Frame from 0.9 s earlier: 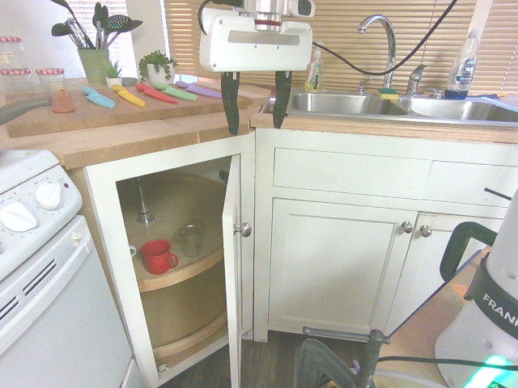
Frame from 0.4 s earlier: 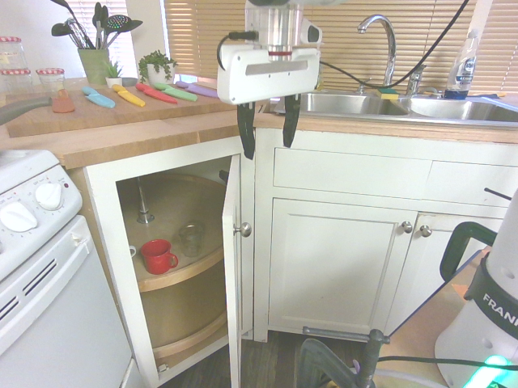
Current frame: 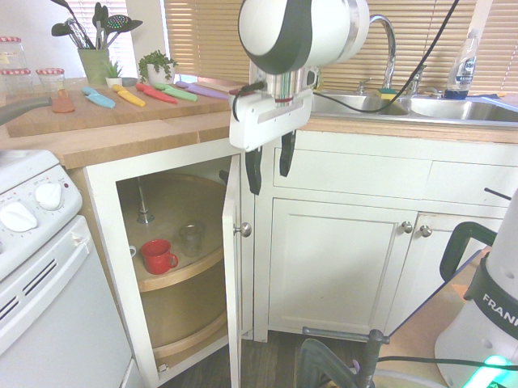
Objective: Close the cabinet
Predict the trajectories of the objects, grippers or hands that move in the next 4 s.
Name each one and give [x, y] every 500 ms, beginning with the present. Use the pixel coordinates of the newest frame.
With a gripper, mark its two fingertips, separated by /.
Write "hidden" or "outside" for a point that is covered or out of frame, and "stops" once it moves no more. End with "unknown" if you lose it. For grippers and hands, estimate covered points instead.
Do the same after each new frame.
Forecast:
white cabinet door with silver knob: [234, 276] [234, 276] [234, 276] [234, 276] [234, 276] [234, 276] [230, 276] [211, 274] [193, 265]
robot gripper: [256, 195]/[284, 176] [252, 206]/[276, 187] [245, 212]/[267, 192] [245, 211]/[262, 195] [249, 208]/[259, 200] [247, 206]/[253, 202] [236, 205]/[240, 203] [204, 202]/[208, 200] [167, 189]/[172, 187]

